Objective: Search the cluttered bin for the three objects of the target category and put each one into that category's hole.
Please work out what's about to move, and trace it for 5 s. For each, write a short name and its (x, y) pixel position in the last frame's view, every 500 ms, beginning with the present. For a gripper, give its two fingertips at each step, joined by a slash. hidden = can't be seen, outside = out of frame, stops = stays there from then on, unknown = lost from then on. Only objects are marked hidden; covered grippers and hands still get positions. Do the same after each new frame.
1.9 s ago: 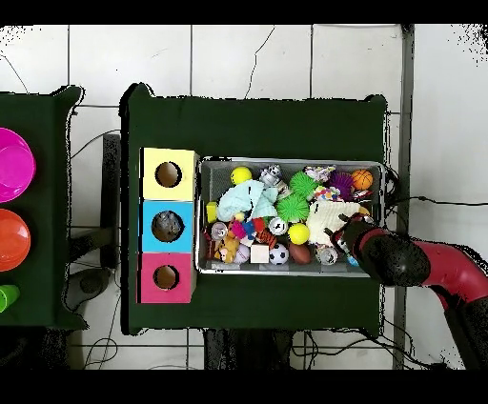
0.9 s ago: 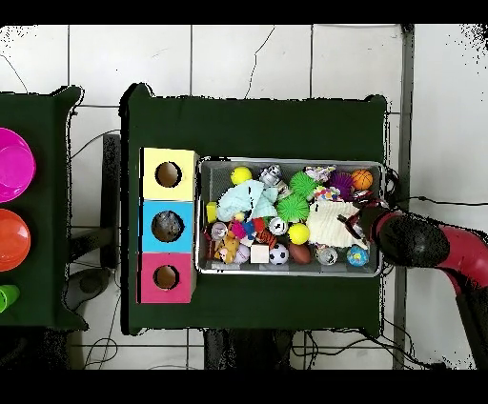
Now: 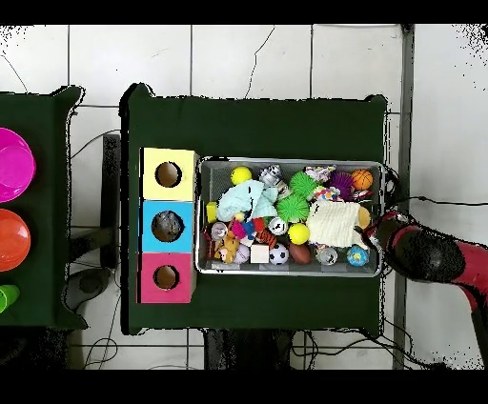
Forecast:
cream knitted cloth: (333, 223) (333, 223) (327, 222) (311, 219) (288, 213) (283, 209) (281, 207) (283, 207) (287, 207) (291, 209) (294, 210)
green spiky ball: (293, 208) (293, 208) (291, 208) (286, 209) (271, 206) (266, 206) (265, 205) (267, 203) stops
yellow ball: (299, 233) (299, 233) (298, 234) (292, 235) (278, 237) (276, 239) (276, 239) (278, 239) stops
light blue cloth: (247, 200) (247, 200) (247, 200) (245, 200) (236, 200) stops
gripper: (361, 225)/(373, 215) (358, 232)/(369, 222) (343, 233)/(352, 222) (315, 218)/(322, 207) (291, 211)/(298, 199) (285, 208)/(293, 196) (285, 209)/(294, 197) (289, 211)/(299, 200) (303, 222)/(315, 212) (323, 233)/(336, 223) (328, 235)/(340, 226)

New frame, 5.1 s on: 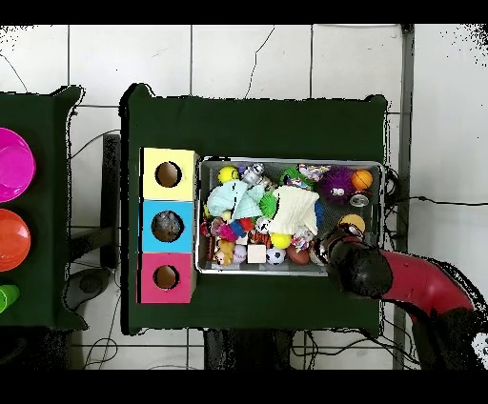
gripper: (324, 236)/(336, 227) (318, 242)/(330, 234) (326, 247)/(338, 239) (323, 249)/(335, 240) (317, 246)/(328, 236) (316, 239)/(326, 228) (314, 238)/(322, 225) (321, 233)/(329, 220) (328, 229)/(334, 216) (342, 231)/(348, 218) (362, 235)/(368, 222)

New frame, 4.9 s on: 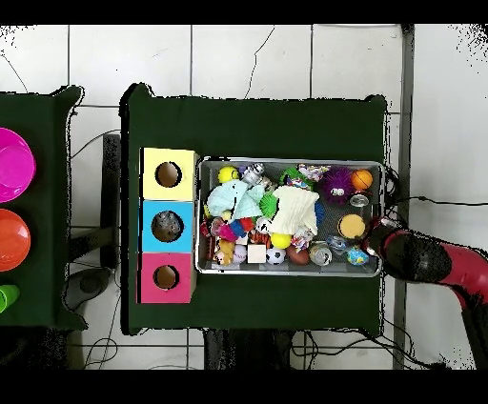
gripper: (354, 233)/(360, 220) (366, 240)/(373, 227) (366, 245)/(372, 232) (368, 248)/(374, 235) (363, 249)/(369, 235) (347, 249)/(351, 236) (336, 249)/(340, 236) (335, 251)/(338, 237) (332, 250)/(335, 236) (327, 250)/(330, 237) (326, 249)/(330, 235)

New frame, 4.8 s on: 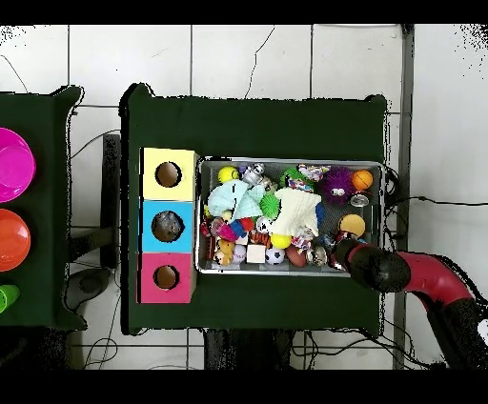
crushed clear plastic bottle: (330, 243) (330, 243) (329, 241) (325, 233) hidden hidden hidden hidden hidden hidden hidden
crushed silver can: (316, 255) (316, 255) (315, 254) (311, 250) hidden hidden (321, 242) (321, 242) (321, 242) hidden hidden
gripper: (326, 248)/(330, 235) (327, 244)/(328, 239) (322, 242)/(323, 237) (315, 228)/(316, 222) (309, 205)/(310, 199) (328, 184)/(329, 177) (349, 177)/(351, 170) (346, 186)/(349, 179) (327, 207)/(330, 200) (303, 217)/(307, 211) (280, 227)/(285, 222)

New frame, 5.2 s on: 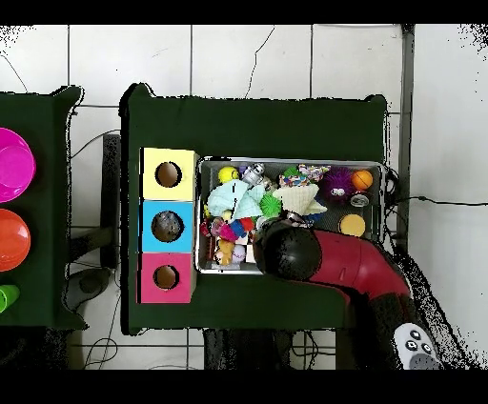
gripper: (273, 231)/(278, 226) (254, 239)/(259, 234) (239, 243)/(244, 239) (229, 243)/(235, 238) (218, 230)/(224, 226) (201, 218)/(207, 215) (191, 196)/(198, 193) (182, 179)/(189, 176) (174, 179)/(180, 176) (175, 193)/(182, 190) (181, 203)/(187, 201)

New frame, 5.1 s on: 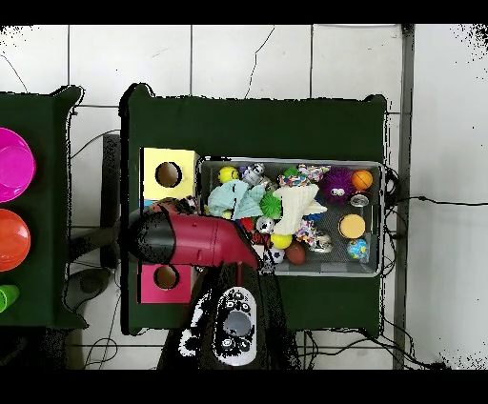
gripper: (181, 204)/(188, 202) (175, 204)/(181, 202) (157, 214)/(164, 212) (160, 227)/(166, 225) (165, 221)/(171, 220) (165, 222)/(171, 220) (164, 223)/(170, 221) (159, 226)/(174, 221) (160, 229)/(176, 224) (162, 238)/(177, 234) (163, 238)/(179, 234)

